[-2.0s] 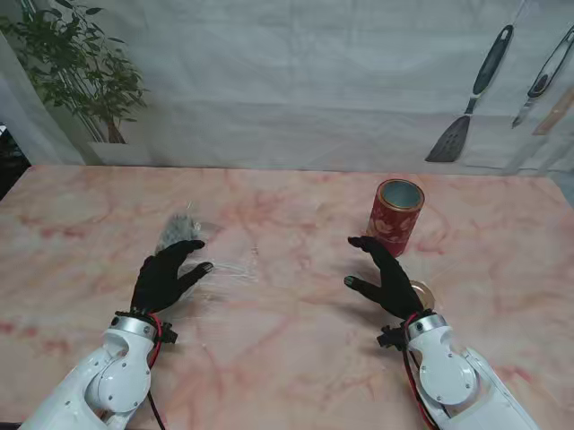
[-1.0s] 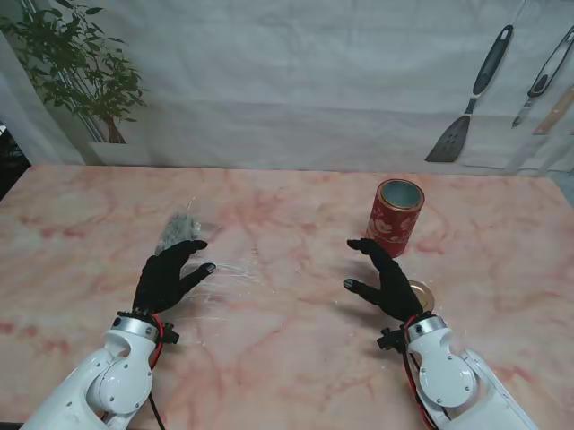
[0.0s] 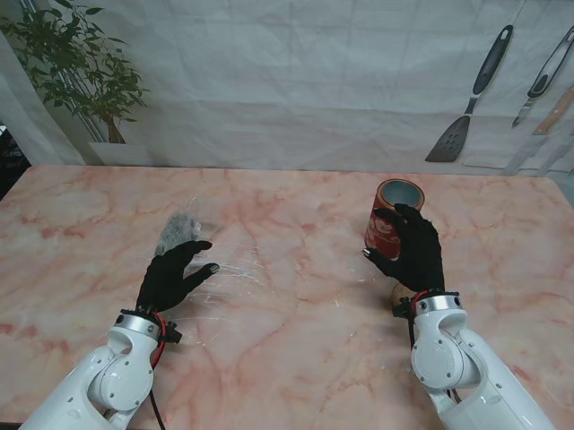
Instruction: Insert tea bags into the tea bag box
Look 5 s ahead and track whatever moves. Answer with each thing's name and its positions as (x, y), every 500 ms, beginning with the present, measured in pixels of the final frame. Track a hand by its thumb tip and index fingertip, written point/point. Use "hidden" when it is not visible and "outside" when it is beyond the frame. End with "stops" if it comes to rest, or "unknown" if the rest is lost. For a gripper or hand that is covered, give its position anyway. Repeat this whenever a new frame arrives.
red floral tea canister: (395, 218) (395, 218) (394, 218) (391, 219) (388, 216) (371, 217) (352, 213) (330, 207) (314, 205) (303, 201) (297, 202)
right hand: (364, 252)/(375, 211) (380, 235)/(392, 195) (387, 230)/(400, 195) (394, 224)/(398, 204) (393, 211)/(399, 198) (378, 206)/(383, 193) (356, 199)/(360, 187) (331, 193)/(335, 181) (315, 193)/(318, 182) (303, 190)/(308, 178) (294, 195)/(298, 183)

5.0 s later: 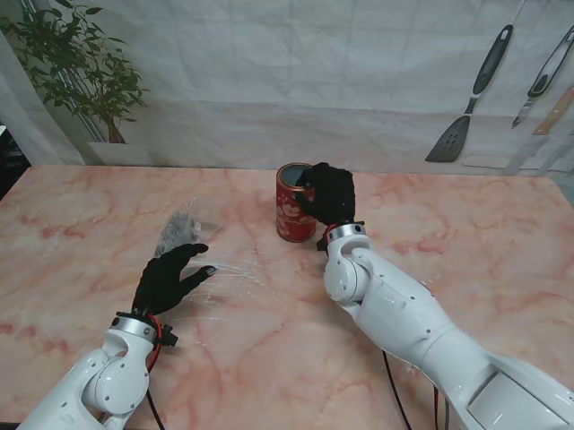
left hand: (214, 270)/(207, 248) (214, 270)/(207, 248) (214, 270)/(208, 248) (214, 270)/(208, 248) (214, 270)/(208, 249) (214, 270)/(208, 249) (213, 269)/(203, 248) (210, 239)/(186, 226) (215, 219)/(183, 206) (211, 214)/(185, 198) (191, 215)/(180, 198)
right hand: (294, 195)/(298, 183) (285, 206)/(288, 168) (298, 203)/(303, 152) (320, 217)/(326, 166) (335, 243)/(340, 194) (341, 265)/(344, 223) (343, 271)/(346, 231) (343, 272)/(346, 233) (344, 272)/(346, 234) stops

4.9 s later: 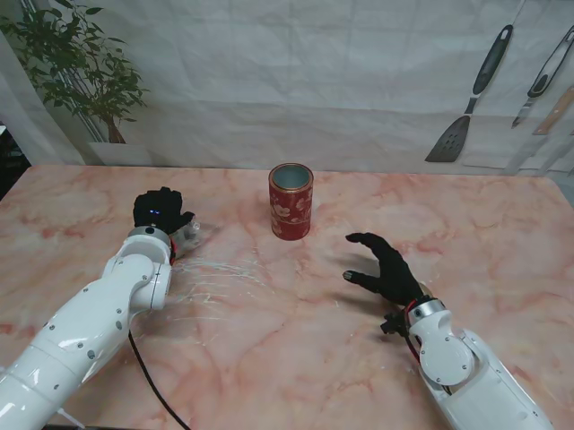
clear plastic bag of tea bags: (181, 234) (181, 234) (182, 234) (185, 236) (191, 240) (197, 245) (204, 251) (223, 257) (251, 262) (268, 267) (271, 270)
left hand: (193, 215)/(179, 198) (185, 214)/(181, 196) (184, 209)/(182, 195) (189, 205)/(183, 196) (198, 213)/(192, 205) (204, 208)/(195, 204) (210, 204)/(197, 204) (228, 207)/(215, 208) (253, 216)/(240, 217) (274, 229)/(263, 229) (291, 232)/(279, 233)
right hand: (344, 275)/(346, 237) (344, 276)/(346, 239) (343, 276)/(344, 240) (343, 277)/(344, 241) (343, 277)/(343, 243) (336, 276)/(330, 250) (330, 274)/(318, 256) (318, 266)/(303, 257) (306, 260)/(291, 256) (299, 257)/(289, 257) (292, 260)/(288, 262)

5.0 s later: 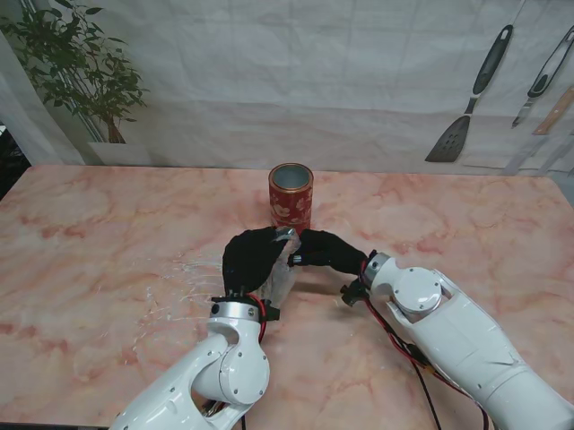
clear plastic bag of tea bags: (271, 270) (269, 269) (268, 268) (268, 266) (275, 266) (281, 267) (275, 265) (269, 265) (262, 267) (255, 270) (252, 271)
small tea bag: hidden hidden hidden hidden (291, 271) (300, 261) (306, 253) (310, 242) (313, 217) (316, 191) (314, 173)
left hand: (291, 232)/(279, 233) (295, 234)/(283, 234) (301, 235)/(289, 236) (300, 230)/(287, 232) (290, 225)/(277, 228) (286, 225)/(274, 227) (278, 221)/(266, 223) (270, 219)/(259, 220) (263, 220)/(251, 222) (256, 222)/(244, 223) (254, 223)/(240, 225)
right hand: (291, 260)/(288, 262) (290, 266)/(283, 262) (290, 268)/(279, 262) (287, 265)/(279, 261) (296, 256)/(292, 259) (304, 245)/(302, 248) (306, 237)/(305, 241) (308, 227)/(308, 231) (312, 201)/(313, 205) (316, 175)/(317, 180) (313, 153)/(315, 159)

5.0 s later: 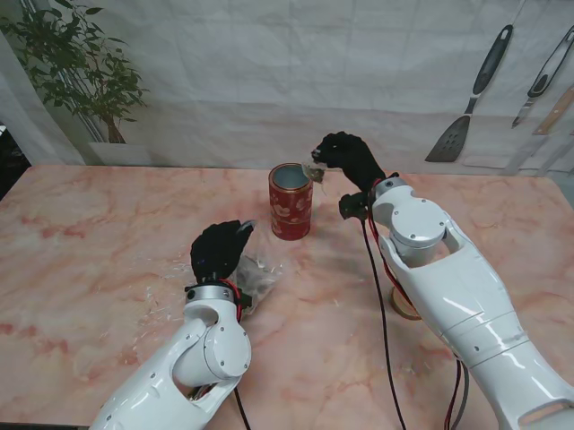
clear plastic bag of tea bags: (252, 271) (250, 271) (249, 272) (248, 272) (248, 272) (247, 272) (246, 270) (244, 268) (248, 266) (257, 265) (262, 264)
small tea bag: (314, 173) (303, 159) (296, 165) (297, 173) (296, 179) hidden hidden hidden hidden hidden hidden
left hand: (254, 223)/(240, 225) (253, 224)/(239, 226) (251, 225)/(238, 226) (250, 225)/(238, 226) (250, 225)/(238, 226) (250, 224)/(237, 225) (249, 222)/(236, 223) (249, 219)/(235, 220) (252, 216)/(239, 218) (260, 217)/(247, 219) (271, 220)/(258, 222)
right hand: (313, 153)/(315, 159) (301, 140)/(303, 147) (294, 146)/(298, 154) (295, 151)/(298, 159) (294, 150)/(297, 160) (295, 154)/(296, 164) (299, 176)/(299, 185) (303, 199)/(302, 206) (298, 222)/(295, 231) (290, 236)/(286, 246) (286, 241)/(280, 250)

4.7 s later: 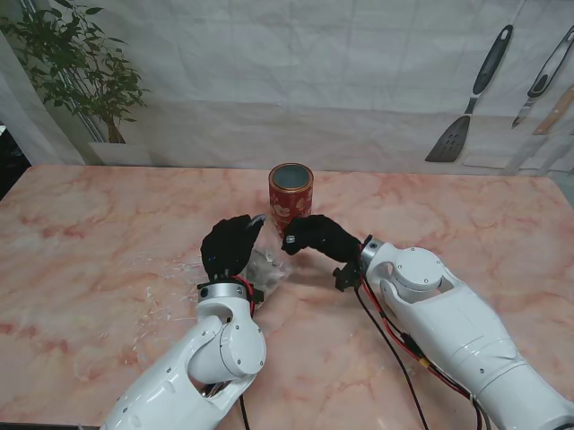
clear plastic bag of tea bags: (261, 265) (263, 264) (265, 263) (266, 263) (268, 264) (269, 265) (269, 268) (274, 269) (279, 270) (285, 270) (285, 271)
left hand: (264, 218)/(250, 219) (277, 221)/(263, 223) (290, 225)/(276, 226) (300, 233)/(286, 232) (307, 241)/(293, 237) (306, 240)/(291, 237) (310, 241)/(296, 238) (316, 245)/(302, 241) (314, 243)/(300, 240) (305, 238)/(292, 236) (302, 236)/(288, 235)
right hand: (287, 238)/(283, 248) (286, 243)/(278, 250) (285, 248)/(274, 253) (283, 250)/(270, 254) (281, 249)/(269, 253) (282, 249)/(270, 253) (277, 252)/(265, 257) (274, 250)/(263, 256) (276, 247)/(266, 254) (286, 241)/(278, 250) (294, 239)/(288, 247)

